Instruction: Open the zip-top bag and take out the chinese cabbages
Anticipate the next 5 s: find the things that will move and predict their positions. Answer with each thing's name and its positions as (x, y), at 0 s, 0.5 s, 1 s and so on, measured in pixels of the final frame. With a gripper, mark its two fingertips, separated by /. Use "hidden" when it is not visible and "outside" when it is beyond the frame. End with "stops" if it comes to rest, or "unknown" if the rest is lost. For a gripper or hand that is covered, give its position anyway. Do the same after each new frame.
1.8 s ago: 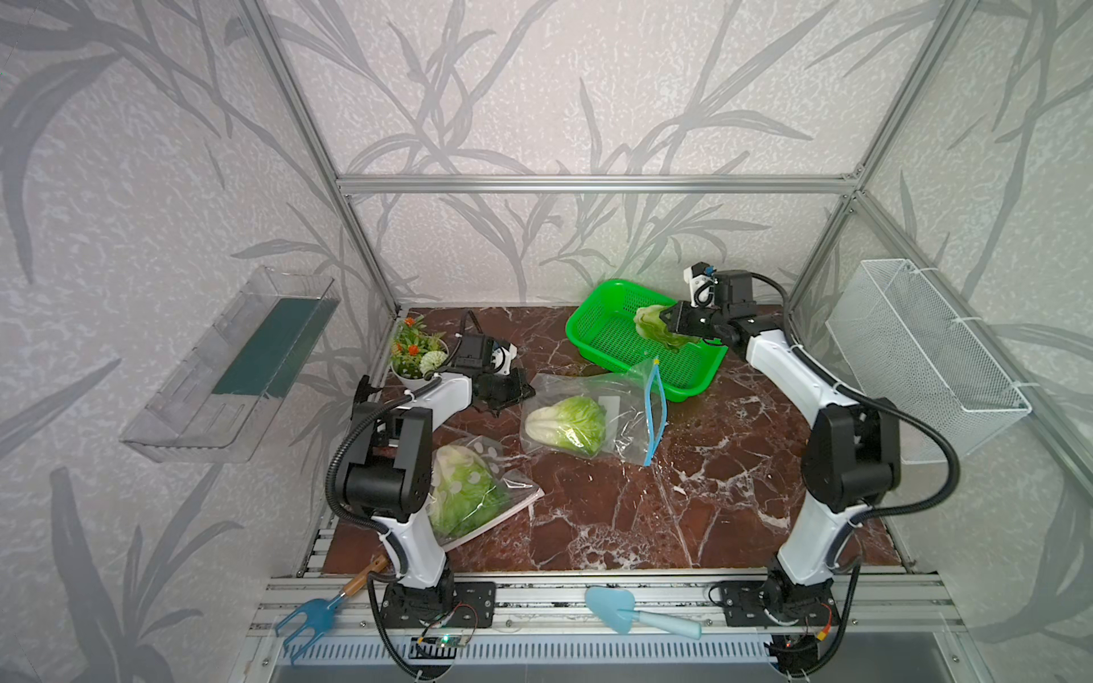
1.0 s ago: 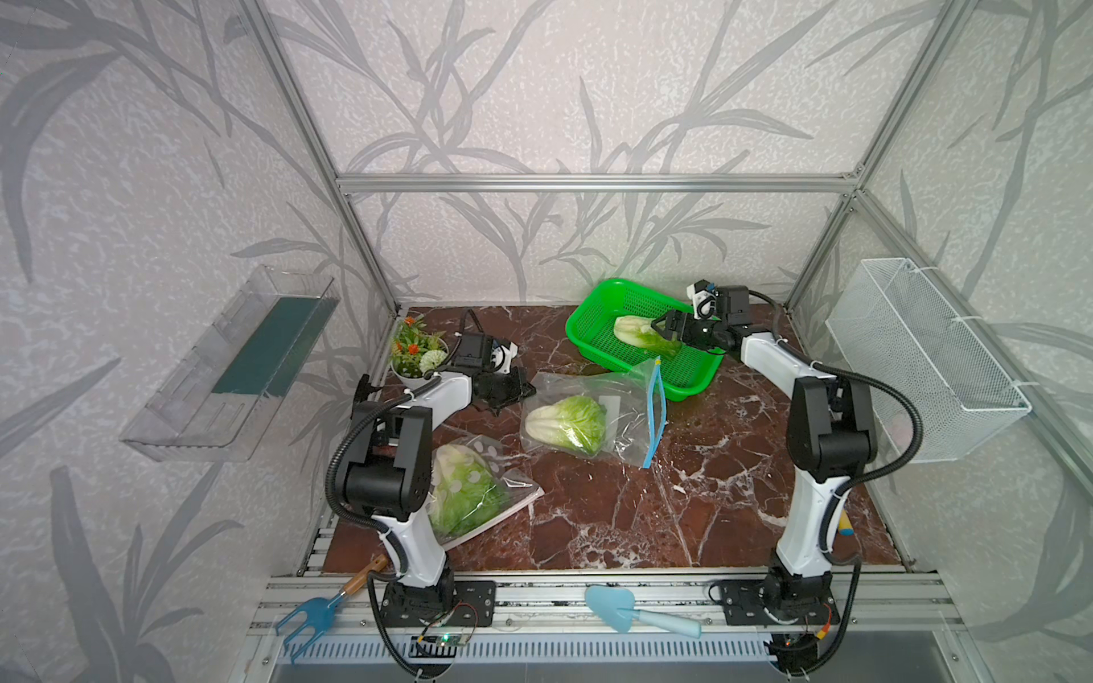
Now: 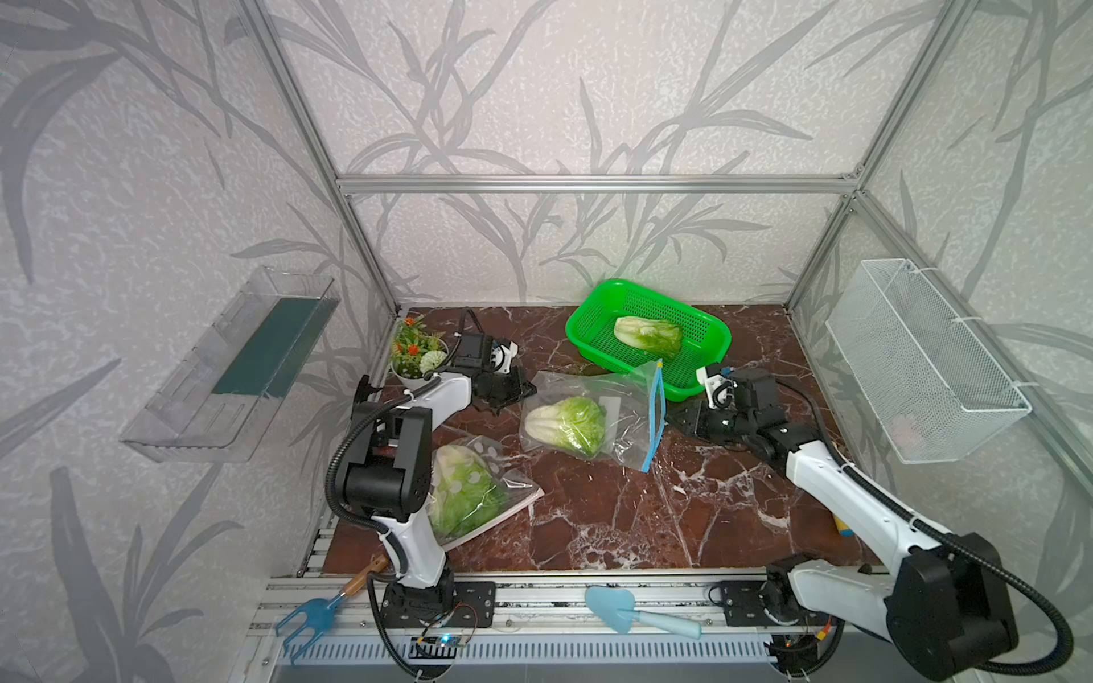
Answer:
chinese cabbage: (567, 423) (567, 423) (566, 423) (563, 422) (562, 422) (562, 422) (562, 421) (562, 420) (592, 418) (639, 405) (641, 379)
clear bag with blue zipper: (593, 415) (593, 416) (591, 417) (586, 417) (579, 418) (579, 416) (577, 413) (576, 409) (581, 406) (574, 399) (574, 382)
robot's left gripper: (535, 389)/(535, 389) (536, 387)/(536, 387) (536, 384)/(536, 384) (537, 382)/(537, 382) (537, 385)/(537, 385) (540, 386)/(540, 386) (546, 380)/(546, 380) (541, 374)/(541, 374) (525, 379)/(525, 379) (512, 371)/(512, 370) (516, 361)/(516, 361)
robot's right gripper: (665, 416)/(671, 419) (654, 413)/(659, 416) (638, 405)/(643, 411) (612, 416)/(619, 427) (598, 414)/(604, 426) (598, 403)/(603, 413) (584, 410)/(588, 419) (586, 414)/(586, 414) (612, 401)/(612, 402) (660, 392)/(660, 392) (641, 360)/(641, 360)

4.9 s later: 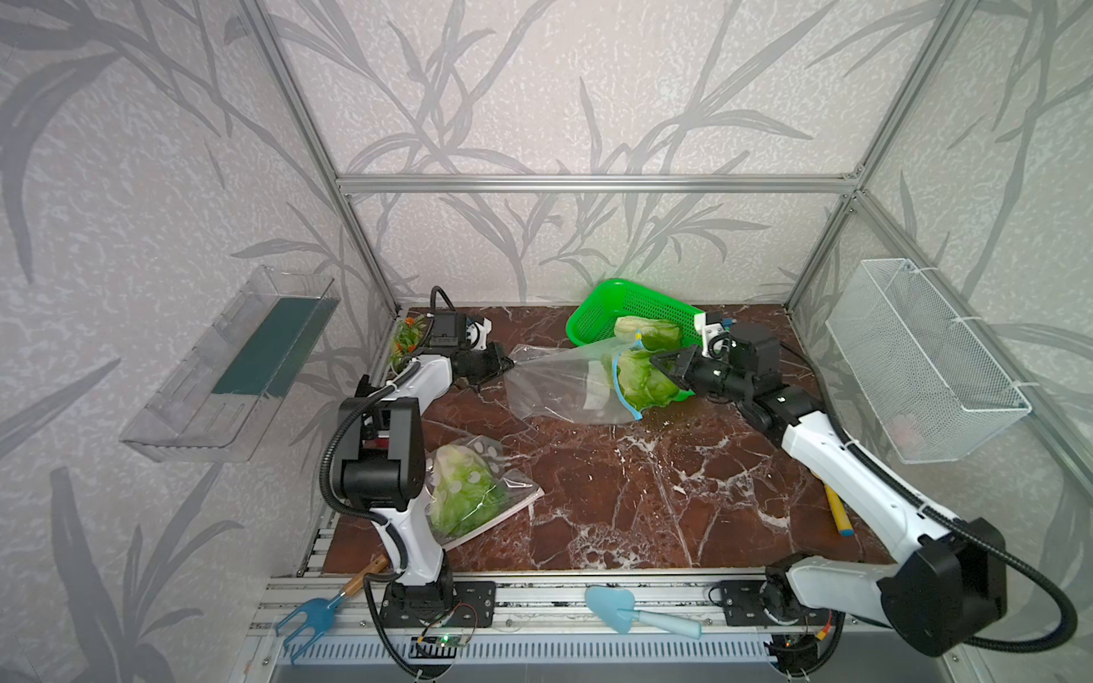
chinese cabbage: (642, 377) (631, 392) (639, 401) (646, 373) (653, 344) (635, 329) (623, 339) stops
clear bag with blue zipper: (574, 381) (576, 387) (573, 390) (564, 393) (555, 397) (549, 400) stops
robot's left gripper: (513, 363)/(513, 363) (528, 350)/(529, 350) (514, 354)/(514, 354) (505, 356)/(505, 355) (496, 360)/(496, 360) (486, 359)/(486, 359) (483, 354)/(496, 348) (471, 362)/(505, 354) (412, 428)/(456, 405) (394, 450)/(438, 422) (396, 450)/(440, 422)
robot's right gripper: (650, 359)/(651, 359) (622, 385)/(622, 385) (641, 385)/(642, 385) (661, 378)/(661, 378) (672, 334)/(673, 334) (632, 303)/(633, 303) (634, 330)/(639, 335) (628, 324)/(651, 332) (543, 473)/(562, 460) (531, 503)/(554, 491) (516, 494)/(536, 487)

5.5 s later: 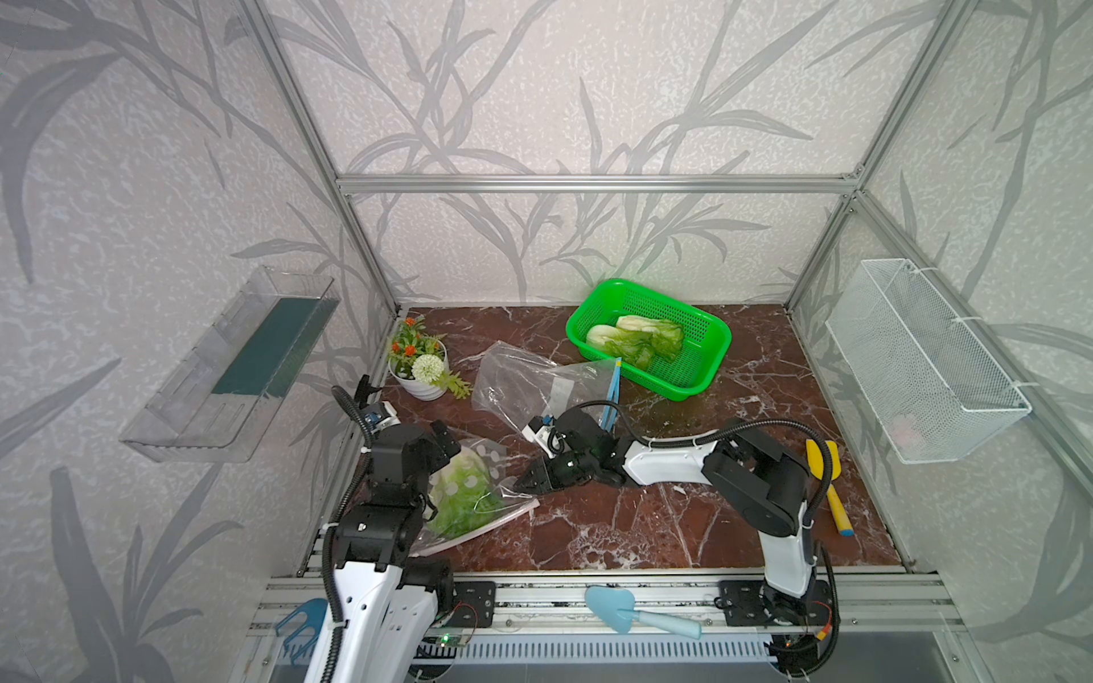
chinese cabbage: (461, 492) (460, 492) (459, 492) (497, 468) (544, 438) (553, 430) (560, 424) stops
clear bag with blue zipper: (548, 403) (548, 403) (548, 403) (548, 401) (563, 392) (568, 391) (572, 389) stops
clear bag with white zipper: (470, 492) (469, 492) (468, 492) (500, 471) (551, 440) (560, 432) (566, 426) (569, 423) stops
robot's left gripper: (395, 450)/(440, 423) (395, 450)/(440, 423) (395, 451)/(440, 424) (413, 440)/(453, 420) (503, 429)/(540, 439) (532, 470)/(559, 487) (542, 478)/(571, 497) (564, 476)/(595, 494) (566, 472)/(578, 477) (564, 461)/(566, 462) (562, 455)/(564, 456)
robot's right gripper: (514, 488)/(520, 487) (517, 500)/(531, 497) (513, 495)/(514, 495) (546, 442)/(546, 442) (593, 411)/(593, 411) (600, 400)/(600, 400) (602, 390)/(602, 391) (598, 384)/(598, 385) (602, 384)/(602, 385) (617, 381)/(618, 391) (623, 380)/(646, 376)

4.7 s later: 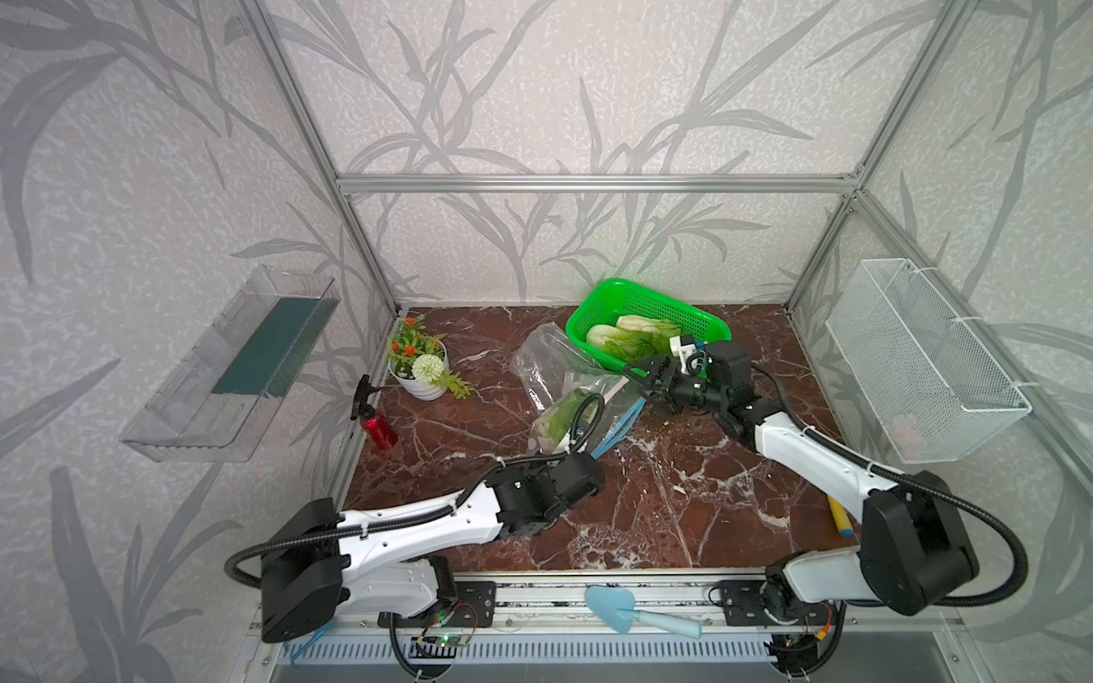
chinese cabbage: (567, 420) (567, 423) (571, 432) (571, 440) (570, 448) (569, 455) (570, 454) (575, 456) stops
clear bag with white zipper: (577, 417) (574, 423) (576, 432) (577, 439) (576, 445) (576, 451) (578, 449) stops
robot's left gripper: (563, 458)/(565, 459) (565, 461)/(567, 463) (570, 462)/(571, 463) (569, 465)/(571, 467) (564, 465)/(565, 466) (533, 437)/(555, 457) (527, 425)/(549, 442) (538, 423)/(554, 438) (554, 427)/(561, 434) stops
robot's right gripper: (623, 369)/(636, 389) (592, 438)/(607, 406) (590, 449)/(594, 416) (575, 458)/(573, 431) (568, 450)/(567, 442) (563, 445)/(562, 444) (568, 443)/(568, 442) (575, 431)/(575, 430) stops

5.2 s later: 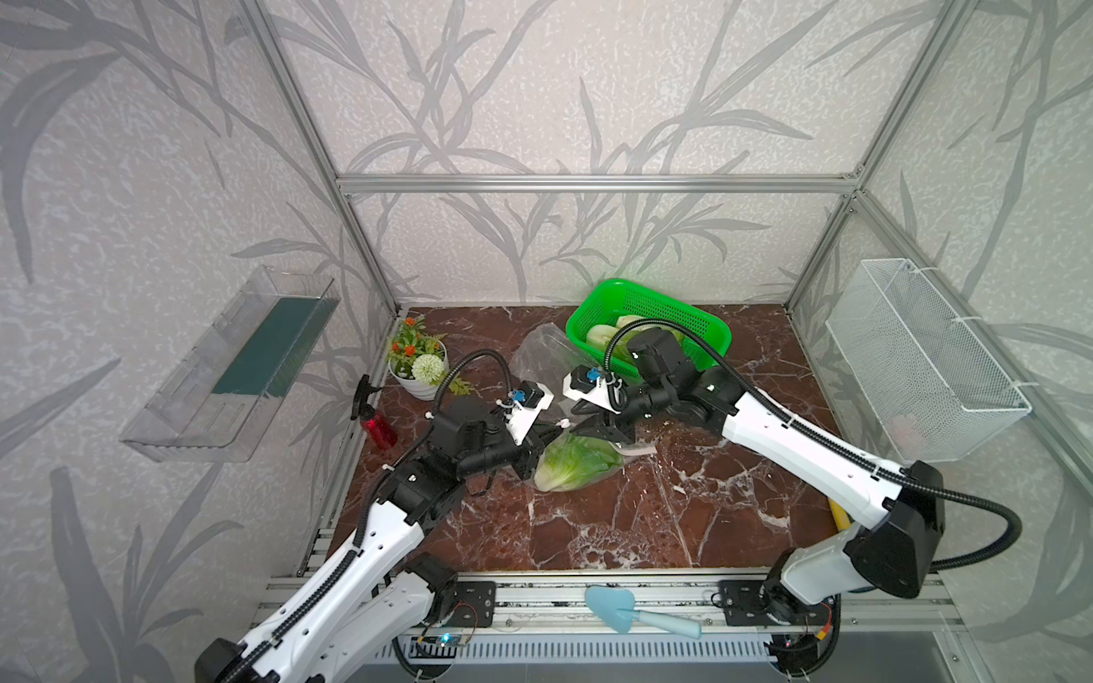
clear bag with white zipper: (584, 454) (584, 456) (583, 456) (581, 456) (577, 456) (577, 464) (577, 464) (577, 464) (577, 463) (562, 454) (565, 455)
robot's left gripper: (562, 429)/(563, 429) (563, 431)/(564, 431) (563, 431)/(564, 431) (563, 432)/(564, 432) (561, 429)/(561, 429) (556, 416)/(556, 416) (550, 416)/(554, 421) (557, 426)/(565, 436) (565, 435)/(566, 435) (552, 417)/(552, 417) (530, 397)/(530, 398)
robot's right gripper: (572, 432)/(573, 413) (568, 436)/(567, 420) (566, 435)/(565, 423) (566, 432)/(566, 426) (566, 431)/(566, 426) (568, 434)/(568, 429) (569, 433)/(568, 428) (568, 434)/(568, 430) (567, 432)/(567, 428) (569, 423)/(568, 419) (588, 433)/(588, 429)

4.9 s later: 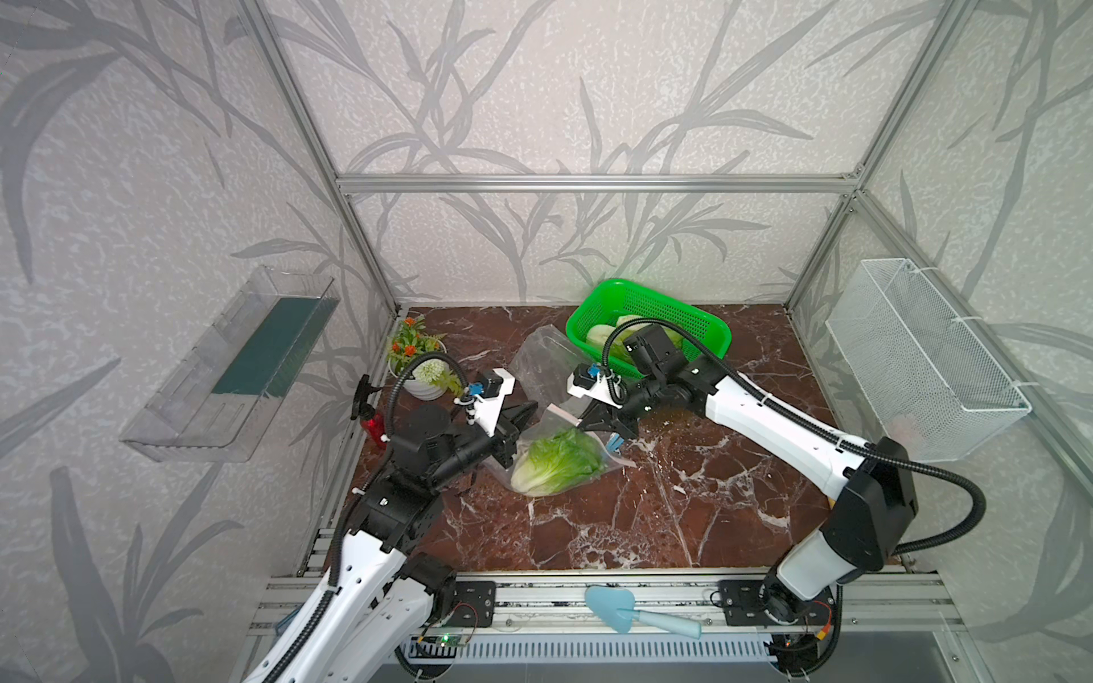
chinese cabbage: (557, 463) (581, 463) (581, 446) (573, 443) (566, 440) (561, 438) (558, 435) (553, 425) (551, 416) (561, 450) (569, 463)
clear bag with blue zipper: (577, 393) (581, 400) (586, 417) stops
clear bag with white zipper: (560, 454) (582, 456) (586, 442) (579, 440) (573, 438) (568, 434) (563, 430) (559, 419) (559, 412) (566, 446) (570, 459)
robot's left gripper: (537, 404)/(537, 404) (538, 390)/(539, 390) (553, 402)/(560, 411) (564, 405)/(568, 410) (559, 402)/(559, 402) (545, 391)/(545, 391) (536, 388)/(537, 388) (537, 383)/(537, 383) (550, 373)/(550, 373) (563, 414)/(564, 414) (568, 422)/(568, 423)
robot's right gripper: (580, 427)/(580, 423) (591, 430)/(592, 426) (588, 423)/(588, 419) (583, 425)/(583, 421) (582, 421)/(582, 417) (603, 421)/(603, 417) (625, 417)/(625, 413) (624, 408)/(625, 405) (602, 376)/(608, 365) (617, 402)/(632, 383) (610, 433)/(620, 418)

